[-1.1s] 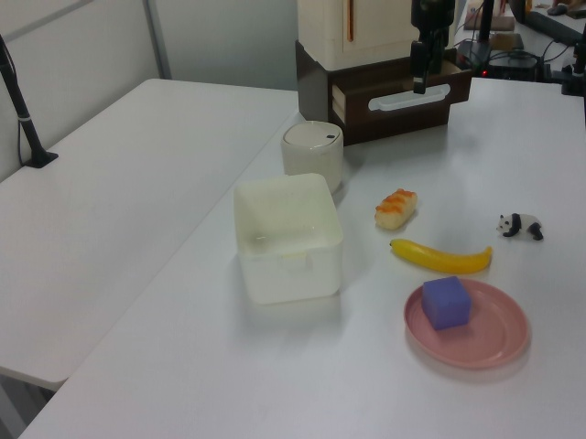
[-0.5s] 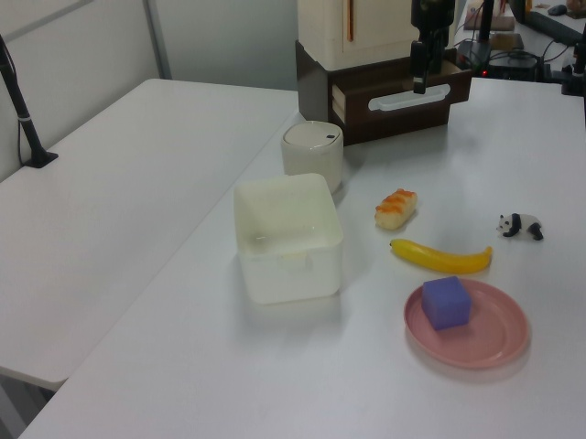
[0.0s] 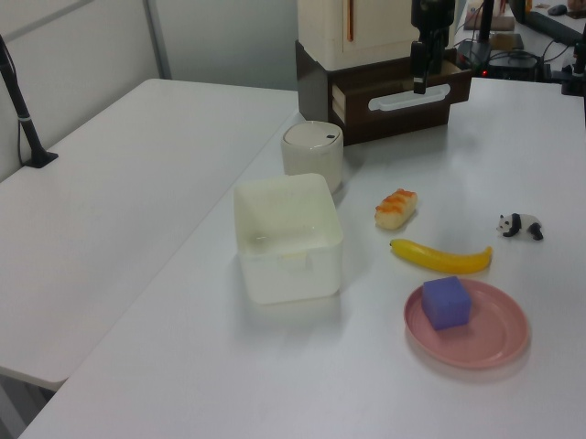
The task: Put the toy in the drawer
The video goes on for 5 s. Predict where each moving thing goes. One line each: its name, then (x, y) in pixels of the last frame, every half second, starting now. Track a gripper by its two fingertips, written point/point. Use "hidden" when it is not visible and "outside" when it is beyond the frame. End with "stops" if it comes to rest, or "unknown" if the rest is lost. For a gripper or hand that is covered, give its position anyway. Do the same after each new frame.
toy panda: (520, 226) (520, 226) (520, 226) (520, 226) (520, 226) (520, 226) (525, 229) (499, 202) (448, 140) (414, 84) (401, 63)
gripper: (435, 74)/(420, 92) (432, 79)/(418, 99) (427, 104)/(418, 126) (437, 134)/(431, 157) (466, 169)/(466, 194) (498, 205)/(503, 229) (515, 223)/(518, 236) (491, 197)/(492, 206) (441, 125)/(437, 133) (410, 68)/(404, 76) (400, 46)/(393, 54)

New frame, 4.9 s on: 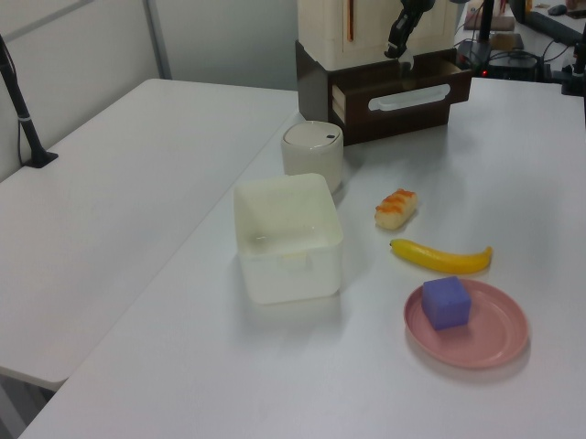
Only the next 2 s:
toy panda: (401, 58) (402, 75) hidden hidden hidden
gripper: (400, 47)/(393, 54) (402, 43)/(390, 57) (388, 55)/(369, 73) (402, 74)/(384, 95) (428, 66)/(408, 80)

